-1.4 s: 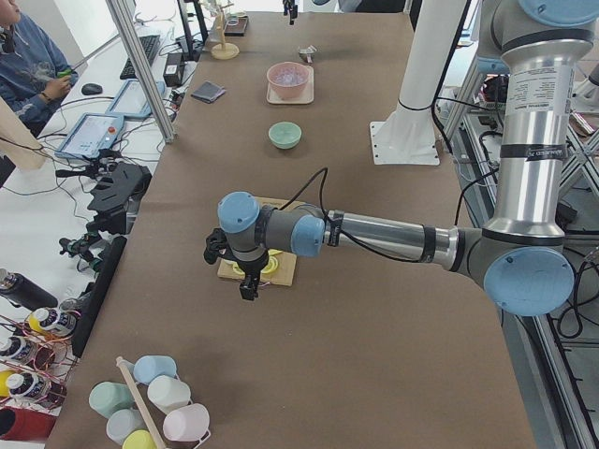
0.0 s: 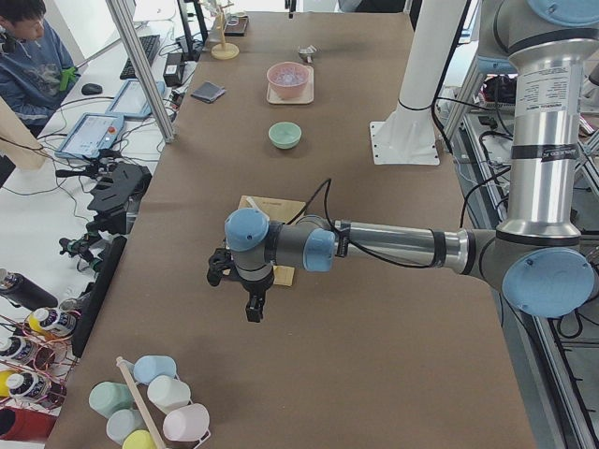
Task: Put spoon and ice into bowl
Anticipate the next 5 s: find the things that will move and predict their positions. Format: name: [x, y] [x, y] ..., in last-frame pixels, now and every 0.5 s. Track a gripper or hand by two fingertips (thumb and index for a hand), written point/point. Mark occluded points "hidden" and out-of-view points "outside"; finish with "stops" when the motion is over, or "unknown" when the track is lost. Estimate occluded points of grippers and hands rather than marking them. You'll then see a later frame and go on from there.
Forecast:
human hand on the left: outside outside outside outside outside outside outside [57, 69]/[61, 73] [51, 61]/[58, 64] stops
human hand on the right: outside outside outside outside outside outside outside [53, 90]/[48, 94] outside outside [48, 78]/[41, 88]
robot's left gripper: [259, 316]/[267, 285] [259, 322]/[266, 290] [250, 315]/[259, 283] [237, 301]/[247, 270] [224, 275]/[237, 247] [225, 236]/[243, 216] [237, 217]/[255, 204] [239, 212]/[255, 203] [244, 211]/[259, 202] [251, 210]/[262, 204] [258, 208]/[259, 208]
robot's right gripper: [291, 17]/[287, 9] [289, 17]/[285, 9] [288, 17]/[284, 8] [284, 17]/[281, 8] [272, 25]/[271, 17] [268, 42]/[267, 35] [273, 57]/[270, 49] [277, 61]/[273, 53] stops

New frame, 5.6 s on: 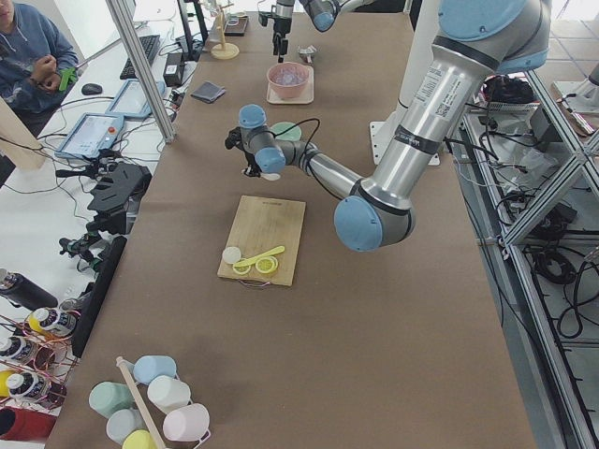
white spoon: [265, 175] [268, 148] [271, 120] [272, 124] [274, 128] stops
human hand on the left: [50, 56]/[55, 61] [45, 53]/[52, 57] [41, 50]/[48, 52] [40, 50]/[46, 52] [38, 50]/[45, 52] [38, 51]/[45, 53] [40, 53]/[47, 56] [41, 56]/[49, 59] [37, 51]/[45, 54] [33, 46]/[41, 49] [34, 46]/[42, 49]
human hand on the right: [47, 78]/[40, 86] [44, 77]/[37, 87] [42, 76]/[34, 87] [42, 76]/[34, 88] [43, 76]/[35, 88] [43, 75]/[35, 88] [42, 73]/[35, 86] [41, 71]/[34, 84] [37, 68]/[30, 79] [34, 66]/[26, 74] [34, 66]/[26, 74]
robot's left gripper: [258, 176]/[259, 174] [265, 139]/[266, 138] [267, 123]/[267, 122] [266, 121]/[267, 119] [266, 121]/[267, 118] [262, 125]/[269, 109] [261, 125]/[268, 109] [256, 124]/[263, 108] [249, 145]/[257, 126] [243, 199]/[256, 178] [249, 228]/[261, 205]
robot's right gripper: [279, 63]/[275, 56] [283, 70]/[278, 62] [286, 74]/[281, 67] [290, 78]/[285, 70] [292, 80]/[287, 73] [291, 81]/[288, 75] [290, 81]/[288, 77] [289, 78]/[287, 76] [282, 77]/[282, 75] [282, 102]/[282, 101] [284, 122]/[284, 120]

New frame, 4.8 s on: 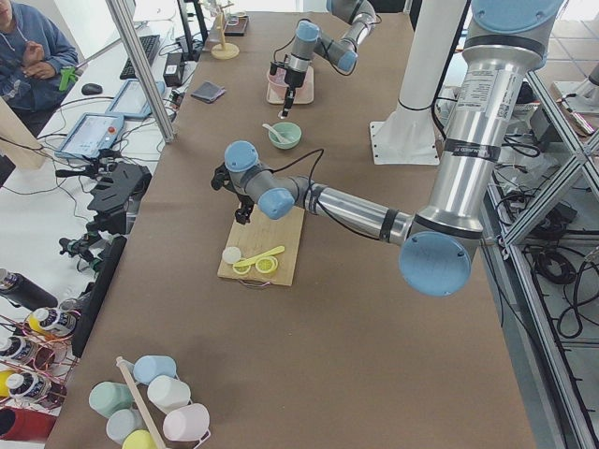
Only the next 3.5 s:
human hand on the left: [31, 43]/[39, 46] [37, 48]/[45, 52] [42, 54]/[51, 57] [42, 52]/[51, 57] stops
human hand on the right: [32, 65]/[23, 72] [37, 68]/[29, 76] [42, 72]/[35, 79] [39, 69]/[30, 75] stops
robot's left gripper: [247, 220]/[260, 198] [250, 231]/[262, 208] [239, 247]/[250, 224] [225, 269]/[236, 244] [223, 282]/[233, 254] [230, 294]/[238, 265] [242, 295]/[248, 265] [251, 298]/[255, 267]
robot's right gripper: [282, 116]/[282, 114] [286, 123]/[286, 118] [281, 98]/[280, 89] [271, 48]/[268, 39] [273, 24]/[269, 15] [275, 17]/[271, 9] [277, 14]/[273, 6] [279, 15]/[275, 7]

